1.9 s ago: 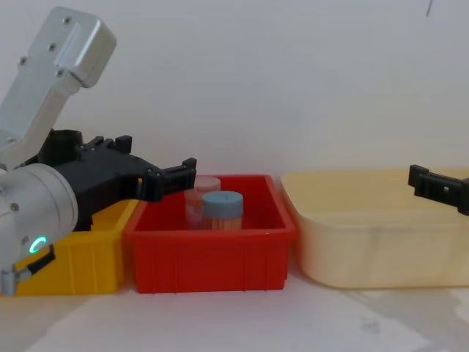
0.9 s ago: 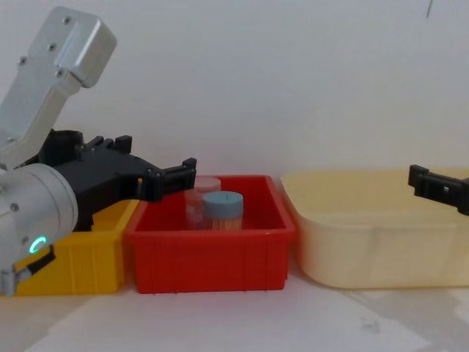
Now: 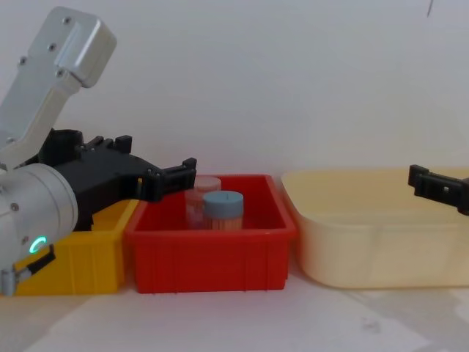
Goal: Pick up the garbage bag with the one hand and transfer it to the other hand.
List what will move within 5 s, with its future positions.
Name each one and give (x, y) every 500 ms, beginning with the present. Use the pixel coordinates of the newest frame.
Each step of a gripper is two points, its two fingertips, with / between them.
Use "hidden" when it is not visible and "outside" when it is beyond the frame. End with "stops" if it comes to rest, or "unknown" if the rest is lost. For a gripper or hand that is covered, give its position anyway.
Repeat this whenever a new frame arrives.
left gripper: (192, 172)/(126, 146) (192, 172)/(126, 146) (197, 168)/(130, 140) (187, 152)/(114, 121) (143, 134)/(76, 104) (64, 124)/(22, 100) (37, 127)/(0, 108) (44, 141)/(0, 123) (54, 153)/(3, 136) (80, 159)/(27, 143) (99, 162)/(45, 144)
right gripper: (413, 177)/(468, 168) (413, 177)/(468, 168) (405, 173)/(468, 164) (376, 158)/(442, 149) (330, 145)/(394, 135) (282, 148)/(344, 135) (255, 152)/(314, 138) (249, 155)/(305, 142) (249, 157)/(304, 145) (252, 159)/(307, 148) (246, 162)/(300, 149)

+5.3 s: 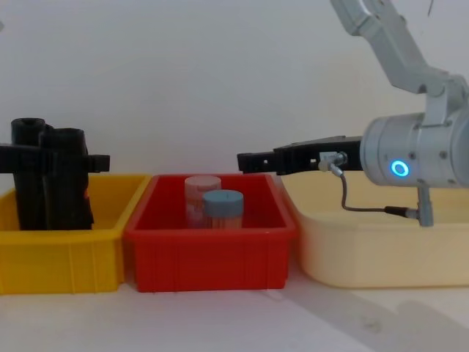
left gripper: (106, 163)/(51, 144) (109, 164)/(54, 145) (110, 164)/(55, 145) (110, 164)/(55, 145) (110, 164)/(55, 145) (110, 164)/(55, 145) (109, 164)/(57, 146) (104, 163)/(66, 149) (98, 162)/(76, 152) (97, 162)/(79, 153) (98, 156)/(81, 148)
right gripper: (241, 163)/(294, 150) (207, 175)/(259, 159) (190, 186)/(241, 168) (190, 196)/(237, 177) (196, 203)/(241, 184) (198, 210)/(242, 190) (201, 211)/(235, 196) (204, 210)/(230, 198) (204, 210)/(230, 198) (204, 210)/(230, 198) (203, 205)/(230, 194)

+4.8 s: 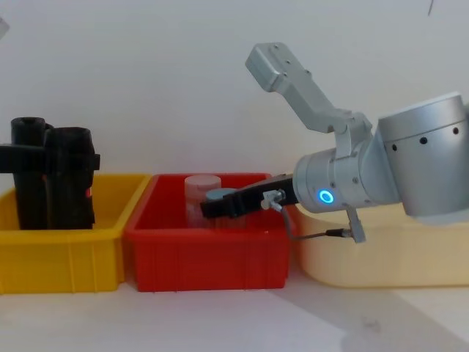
black garbage bag roll: (70, 193) (75, 180) (99, 102) (148, 48) (208, 52) (258, 54) (265, 52) stops
toothpick jar with blue lid: (228, 224) (226, 214) (231, 152) (293, 70) (358, 83) (410, 112) (400, 192) (364, 215) stops
left gripper: (97, 162)/(79, 153) (101, 147)/(84, 139) (125, 65)/(109, 62) (173, 10)/(159, 12) (231, 17)/(219, 19) (279, 22)/(269, 25) (288, 20)/(277, 23) stops
right gripper: (204, 210)/(230, 198) (203, 197)/(229, 187) (213, 128)/(239, 122) (280, 42)/(306, 40) (345, 58)/(370, 55) (395, 75)/(425, 72) (389, 94)/(436, 87) (382, 98)/(435, 88) (341, 53)/(397, 48) (305, 46)/(361, 40) (277, 60)/(331, 51)

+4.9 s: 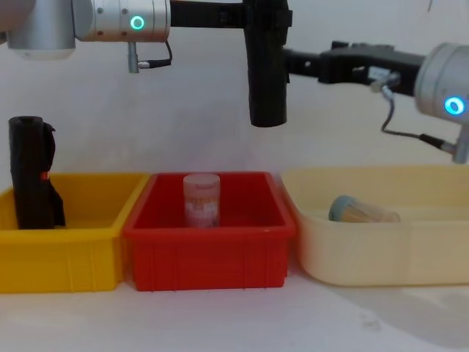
black garbage bag roll: (266, 51) (266, 51) (266, 51) (266, 51) (266, 51) (266, 50) (267, 49) (268, 49) (269, 49) (299, 45) (358, 43)
left gripper: (289, 18)/(278, 22) (289, 18)/(278, 22) (289, 18)/(278, 22) (289, 18)/(278, 22) (289, 18)/(278, 22) (289, 18)/(278, 22) (289, 18)/(278, 22) (292, 18)/(274, 22) (296, 18)/(270, 22) (299, 18)/(265, 22) (300, 18)/(264, 22)
right gripper: (279, 59)/(334, 51) (267, 60)/(319, 53) (256, 62)/(304, 55) (245, 63)/(290, 57) (240, 65)/(281, 59) (238, 65)/(273, 60) (243, 63)/(262, 60) (243, 63)/(262, 60) (243, 63)/(262, 60) (274, 59)/(293, 56) (332, 58)/(353, 55)

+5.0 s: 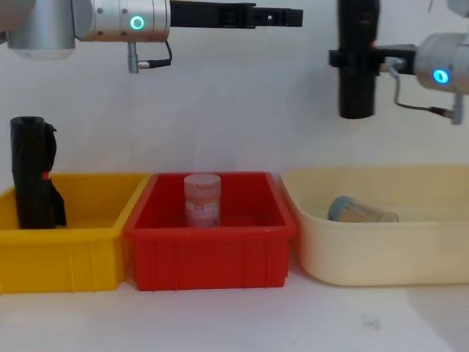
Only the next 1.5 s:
black garbage bag roll: (358, 43) (426, 51) (450, 174) (463, 229)
right gripper: (332, 58)/(353, 55) (397, 62)/(418, 59) (407, 65)/(446, 61) (413, 66)/(462, 61)

